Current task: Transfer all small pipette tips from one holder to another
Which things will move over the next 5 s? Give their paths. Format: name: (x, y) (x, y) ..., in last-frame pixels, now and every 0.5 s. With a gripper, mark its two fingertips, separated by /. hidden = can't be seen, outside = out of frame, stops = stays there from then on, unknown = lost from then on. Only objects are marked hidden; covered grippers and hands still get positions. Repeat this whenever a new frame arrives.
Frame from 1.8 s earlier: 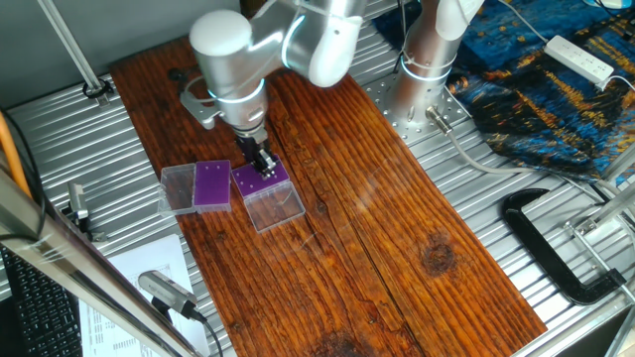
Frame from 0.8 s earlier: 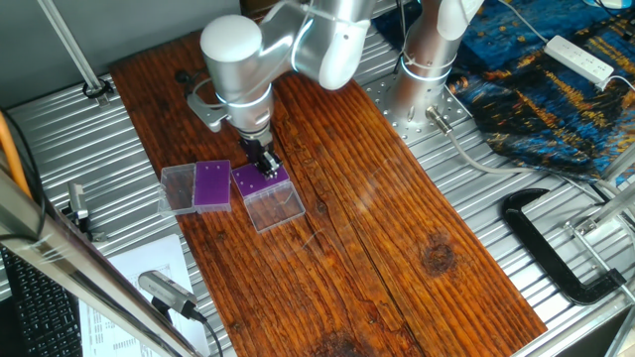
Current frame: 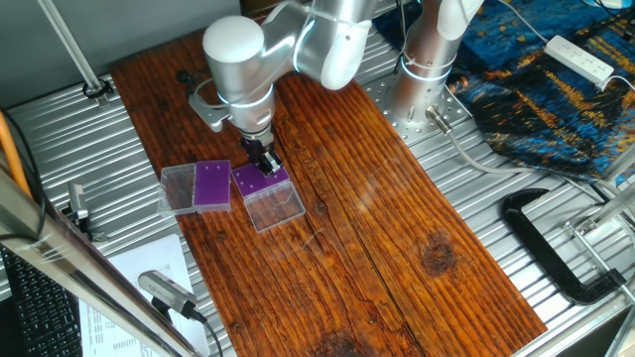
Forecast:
small clear pipette tip: (267, 177) (267, 177) (266, 176) (261, 167) (255, 161) (237, 162) (219, 164) (212, 168) (213, 175) stops
gripper: (265, 175)/(264, 173) (264, 174)/(264, 173) (264, 172)/(264, 171) (264, 167)/(263, 167) (256, 159)/(256, 158) (233, 152)/(233, 151) (214, 158)/(213, 158) (209, 165)/(209, 165) (212, 171)/(212, 170) stops

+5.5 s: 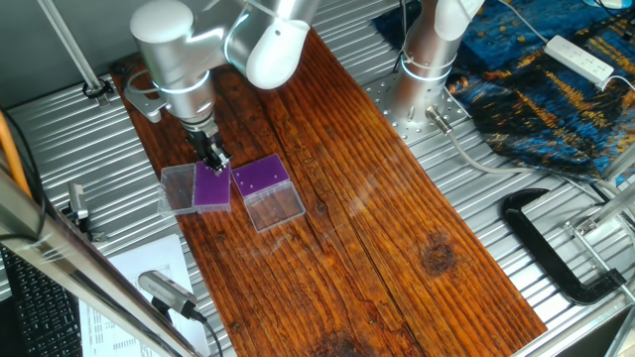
gripper: (216, 171)/(215, 171) (216, 171)/(215, 171) (219, 173)/(214, 169) (234, 177)/(229, 172) (244, 178)/(239, 173) (243, 180)/(240, 177) (243, 181)/(243, 181) stops

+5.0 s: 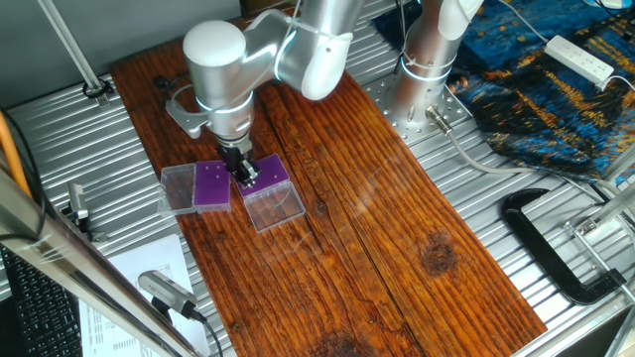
small clear pipette tip: (243, 183) (243, 183) (243, 183) (240, 179) (232, 178) (218, 183) (214, 185) (214, 186) stops
gripper: (243, 186)/(238, 181) (242, 184)/(240, 183) (241, 183)/(240, 182) (240, 178)/(239, 177) (231, 171)/(230, 170) (216, 180)/(215, 179) (212, 182)/(212, 181) (213, 183)/(212, 183) stops

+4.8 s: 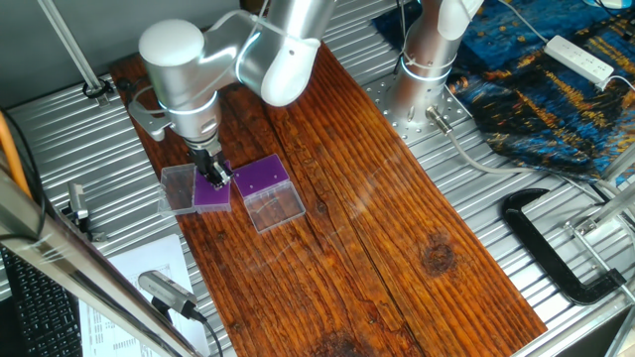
gripper: (216, 186)/(215, 185) (216, 187)/(215, 185) (219, 186)/(214, 180) (234, 181)/(229, 176) (245, 188)/(240, 182) (247, 188)/(244, 183) (248, 186)/(246, 185) stops

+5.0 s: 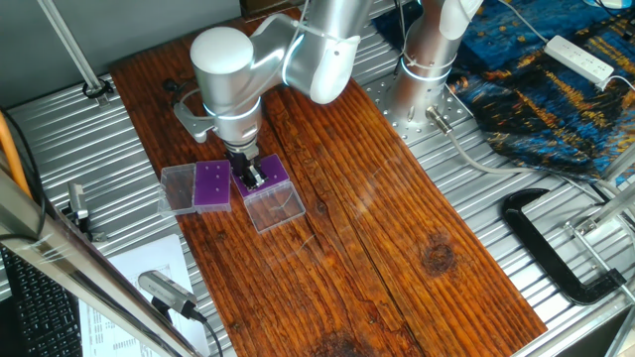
small clear pipette tip: (251, 186) (247, 185) (242, 181) (230, 183) (223, 188) (212, 195) (211, 197) (215, 200) stops
gripper: (248, 188)/(248, 187) (247, 184)/(247, 183) (241, 177)/(241, 176) (227, 179)/(226, 179) (222, 185)/(221, 185) (211, 192)/(210, 191) (211, 194)/(211, 193) (216, 200)/(215, 199) (218, 197)/(218, 196) stops

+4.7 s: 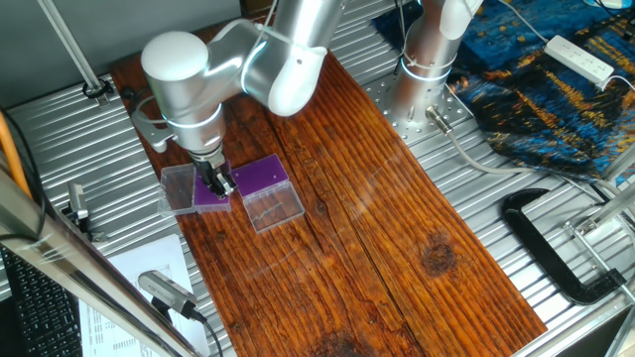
gripper: (220, 196)/(219, 195) (221, 196)/(221, 195) (222, 196)/(221, 195) (222, 196)/(219, 192) (228, 182)/(222, 177) (239, 174)/(234, 169) (239, 174)/(234, 170) (240, 174)/(235, 170) (238, 175)/(236, 172) (237, 173)/(237, 173) (235, 168)/(234, 167)

